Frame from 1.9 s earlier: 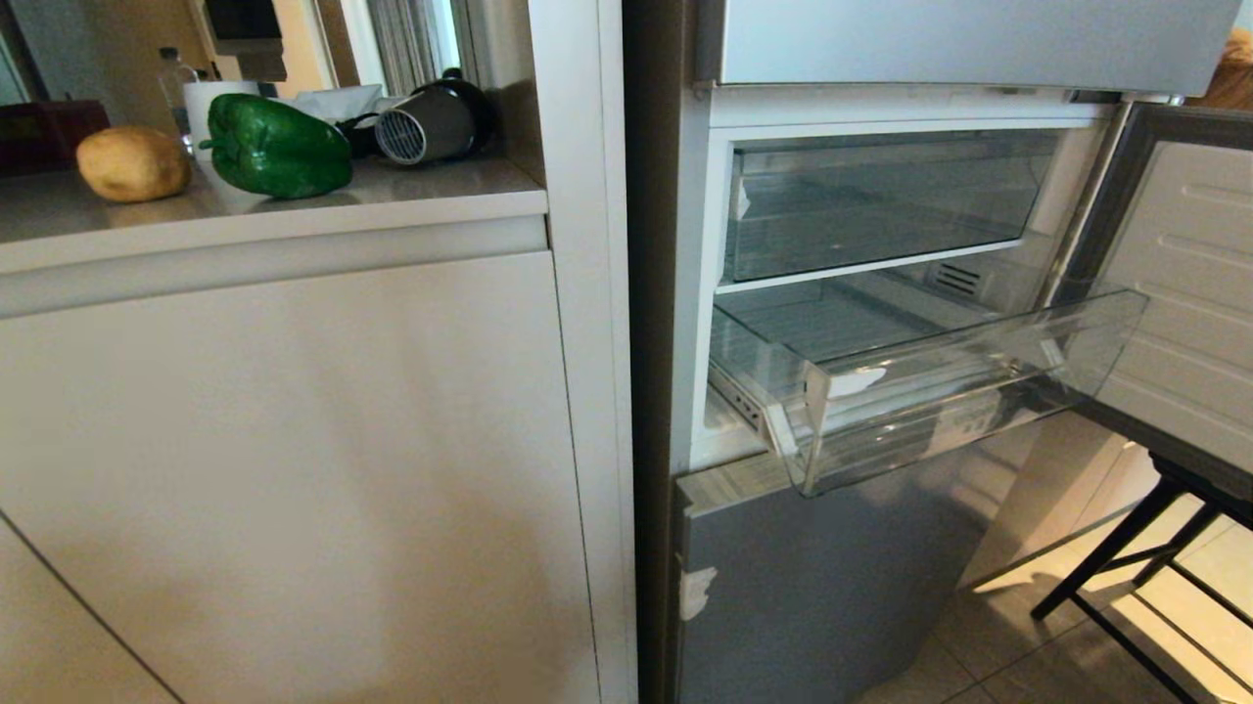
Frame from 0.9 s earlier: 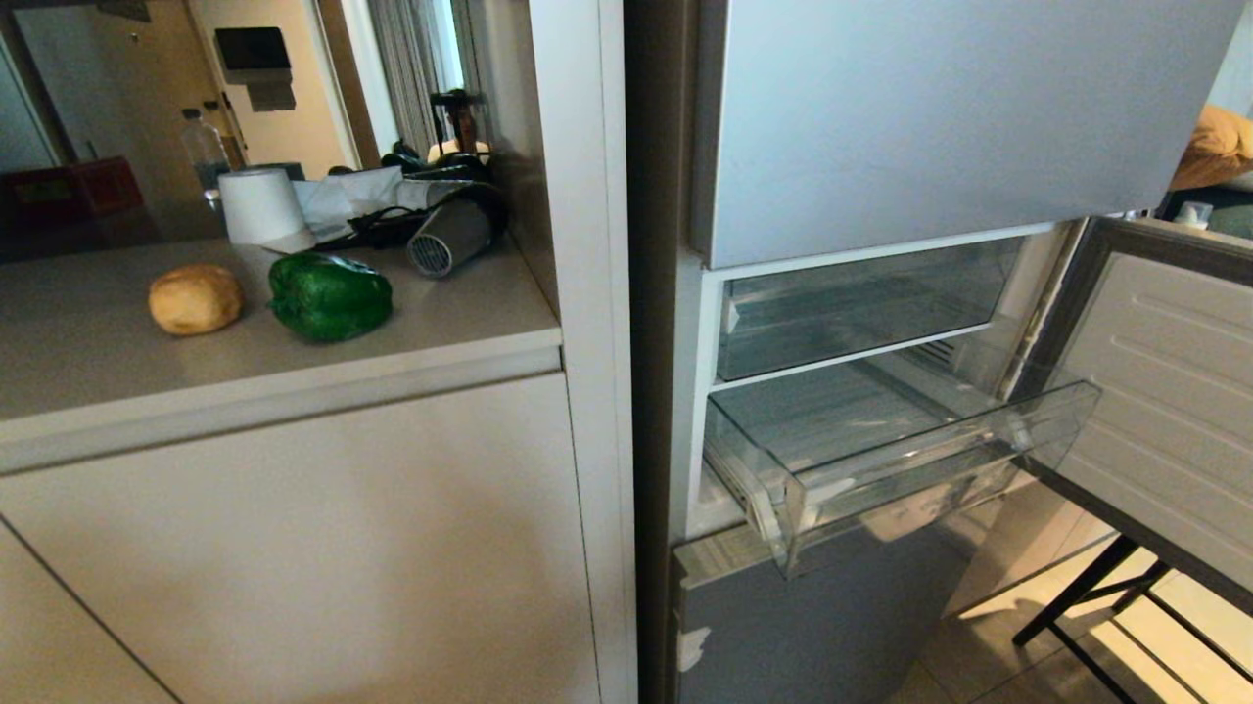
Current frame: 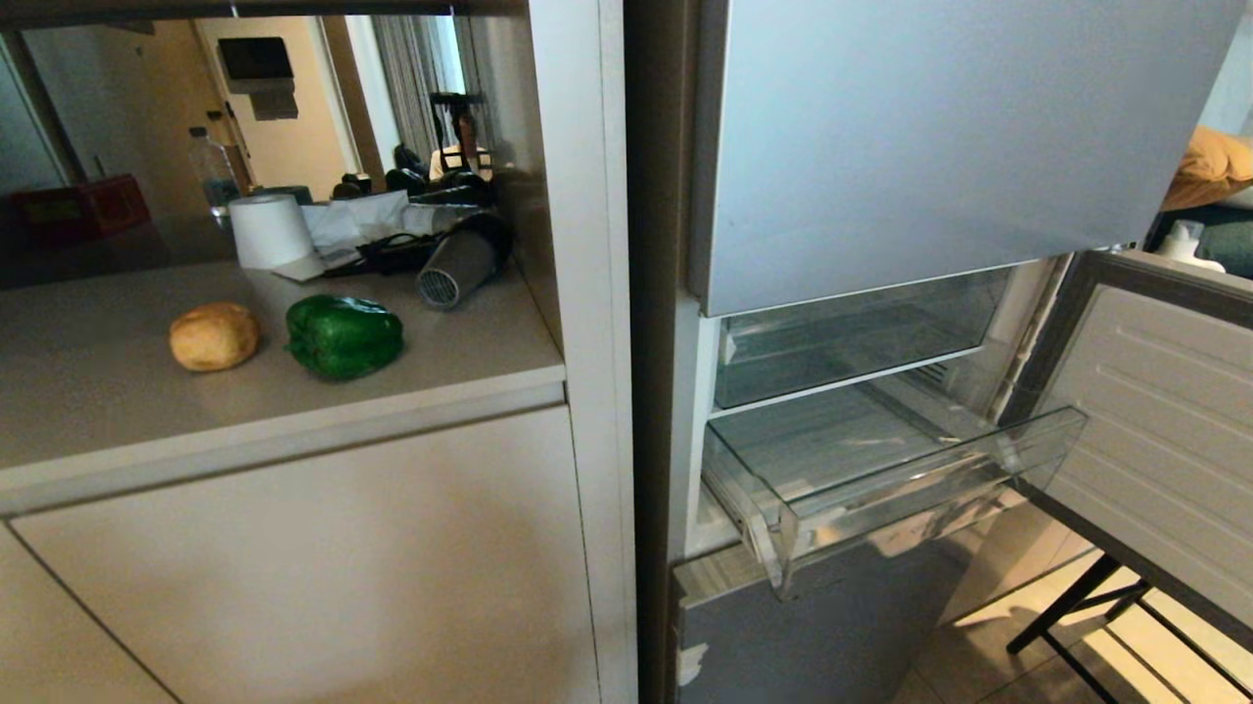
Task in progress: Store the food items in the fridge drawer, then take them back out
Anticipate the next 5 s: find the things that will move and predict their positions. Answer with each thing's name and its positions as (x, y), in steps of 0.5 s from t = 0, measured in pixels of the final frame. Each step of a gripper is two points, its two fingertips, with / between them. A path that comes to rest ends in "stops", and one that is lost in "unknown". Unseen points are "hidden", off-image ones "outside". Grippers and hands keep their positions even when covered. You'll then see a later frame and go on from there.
clear plastic fridge drawer: (873, 473) (873, 473) (873, 473) (873, 473) (873, 473) (873, 473) (873, 473) (881, 481) (900, 502) (911, 512) (916, 516)
robot's right gripper: outside (1175, 526)/(1178, 526) (1058, 425)/(1061, 425) (1005, 433)/(1007, 433) (976, 442)/(978, 442) (954, 433)/(955, 433) (939, 431)/(941, 431) (937, 441)/(939, 441) (961, 458)/(962, 458) (985, 474)/(987, 474) (981, 445)/(983, 445)

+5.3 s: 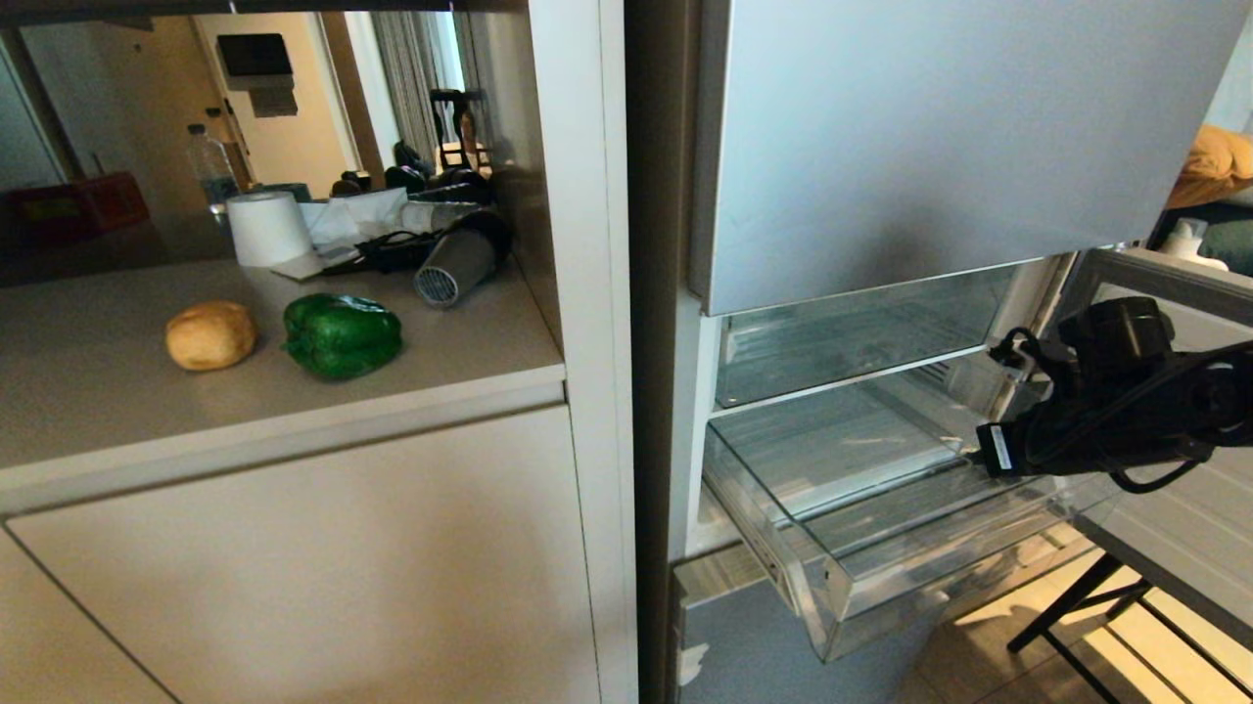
robot's right gripper: (977, 454)/(979, 453) (993, 474)/(994, 474) (1006, 483)/(1008, 483) (1019, 490)/(1021, 490) (1018, 457)/(1020, 457) (1024, 446)/(1026, 446) (1139, 494)/(1141, 493) outside outside stops

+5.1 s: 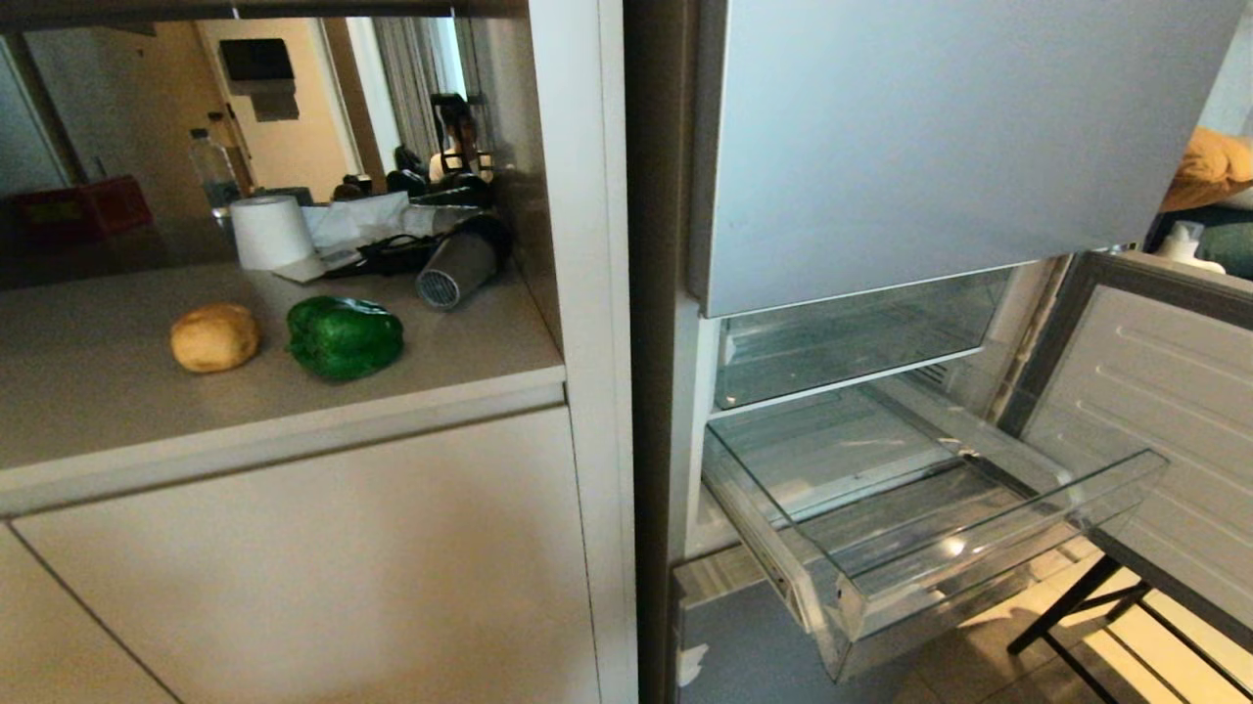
green bell pepper: (343, 336) (551, 315) (708, 307) (752, 307) stops
clear plastic fridge drawer: (930, 530) (1081, 593) (1173, 632) (1190, 638) stops
robot's right gripper: outside outside outside outside outside outside (1039, 408)/(1040, 407) (902, 307)/(903, 306) (790, 286)/(830, 277) (745, 253)/(826, 242) (718, 256)/(810, 247)

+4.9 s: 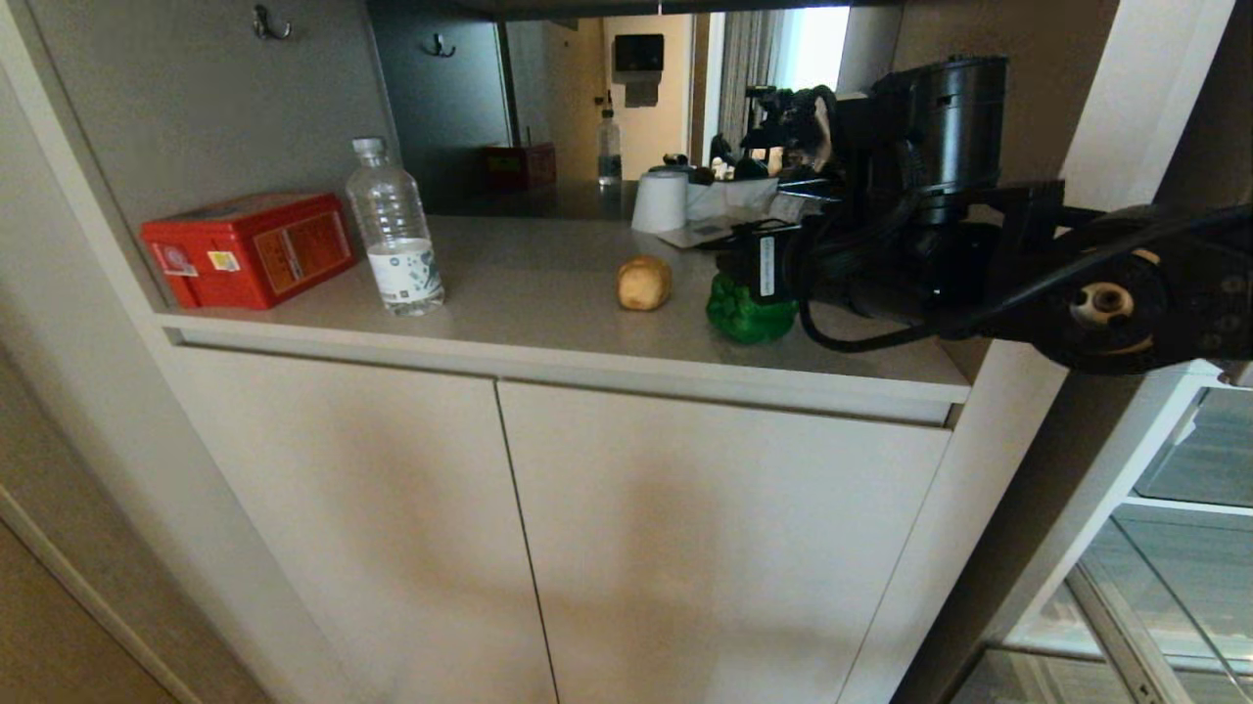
green bell pepper: (752, 307) (752, 307) (752, 307) (752, 307) (752, 307) (755, 306) (772, 284) (867, 334) (1009, 438) (1152, 542) (1184, 573)
clear plastic fridge drawer: (1190, 638) (1190, 638) (1190, 638) (1190, 638) (1190, 638) (1190, 638) (1190, 638) (1190, 638) (1190, 638) (1190, 638) (1149, 624)
robot's right gripper: (724, 250)/(815, 240) (714, 272)/(808, 264) (716, 287)/(810, 281) (712, 294)/(805, 288) (712, 300)/(803, 294) (722, 300)/(797, 295) (731, 286)/(805, 282) (793, 302)/(879, 295) (969, 449)/(1062, 425) (1117, 558)/(1205, 524) (1134, 571)/(1223, 537)

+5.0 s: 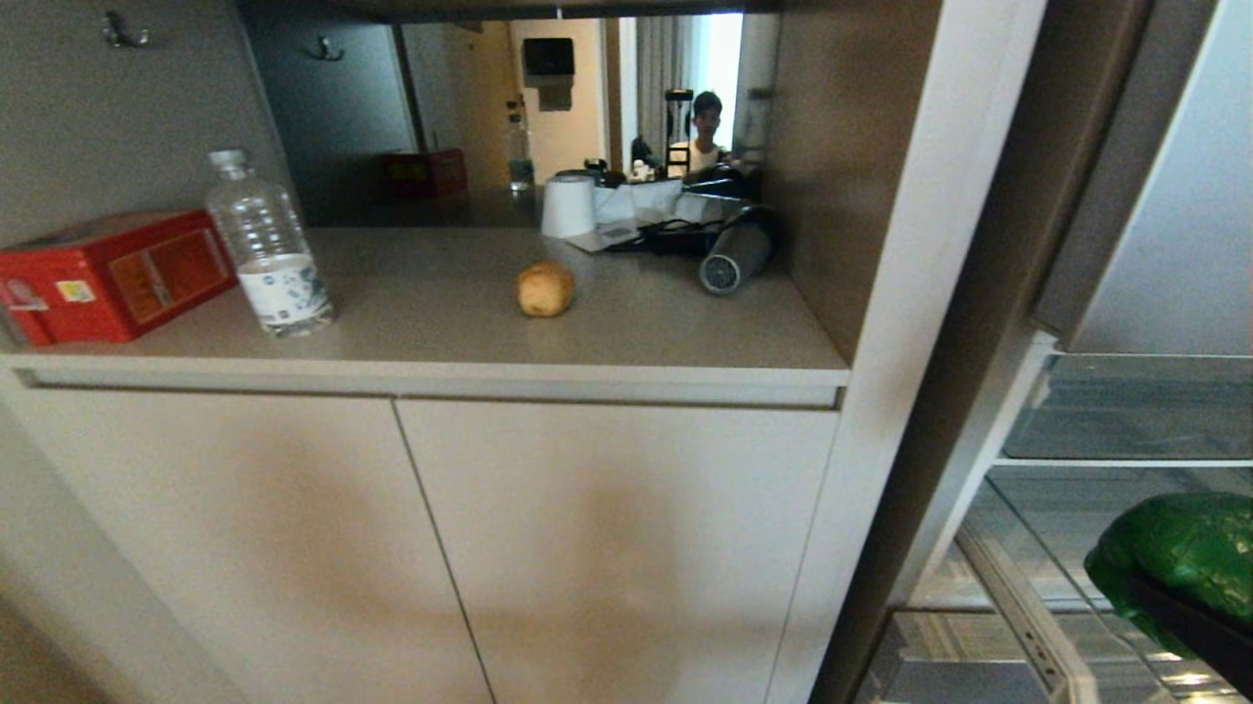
green bell pepper: (1184, 573) (1180, 572) (1149, 524) (1022, 470) (962, 445) (939, 416) (917, 408) (900, 412) (890, 417) (884, 428) (877, 441)
clear plastic fridge drawer: (1149, 624) (1013, 556) (846, 512) stops
robot's right gripper: (1134, 571)/(1223, 537) (1126, 566)/(1220, 540) (1074, 517)/(1172, 504) (955, 455)/(1046, 450) (923, 437)/(1002, 440) (908, 399)/(979, 407) (895, 401)/(960, 409) (879, 409)/(939, 419) (865, 411)/(922, 419) (866, 427)/(922, 424) (855, 442)/(908, 437)

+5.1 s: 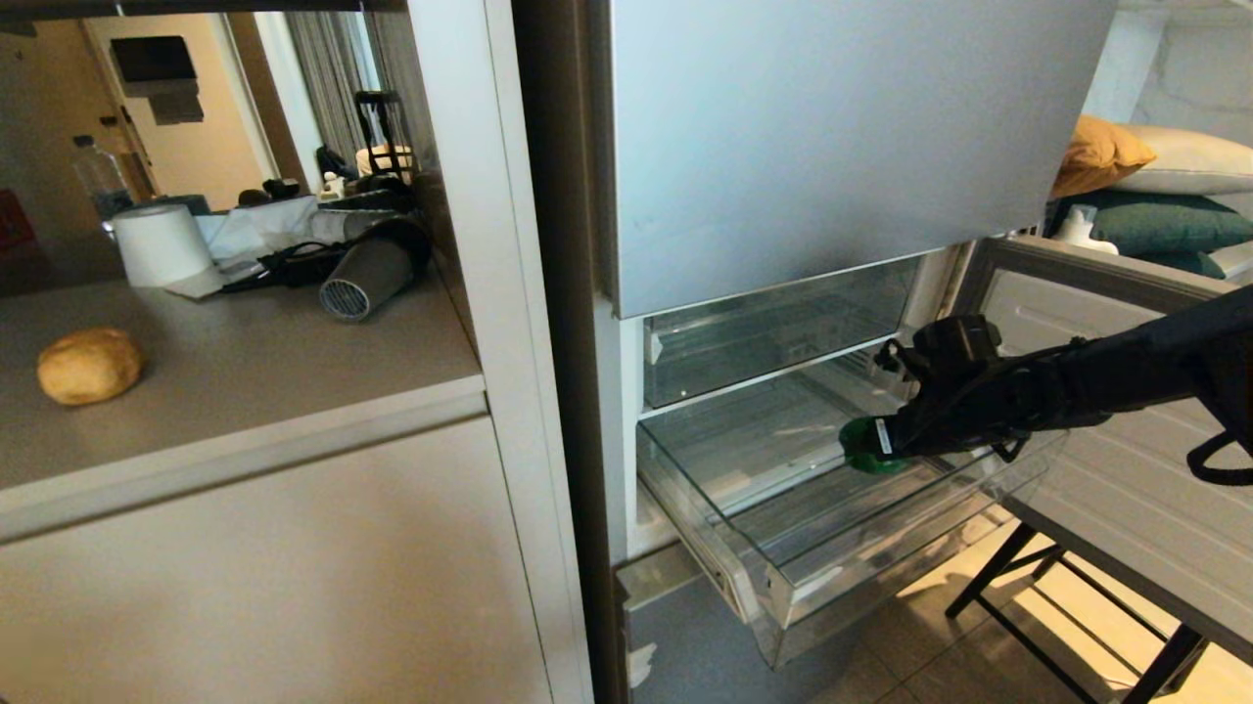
green bell pepper: (875, 444) (871, 451) (870, 457) (871, 466) (875, 479) (875, 479) (875, 479) (875, 479) (875, 479) (878, 480) (920, 489)
clear plastic fridge drawer: (846, 512) (846, 512) (846, 512) (846, 512) (846, 512) (846, 512) (846, 512) (846, 512) (846, 512) (849, 513) (897, 524)
robot's right gripper: (854, 443)/(907, 438) (852, 448)/(904, 444) (851, 455)/(904, 450) (844, 457)/(907, 452) (843, 450)/(910, 445) (840, 427)/(913, 418) (902, 447)/(947, 438) (1088, 530)/(1090, 529) (1224, 634)/(1227, 633) outside outside

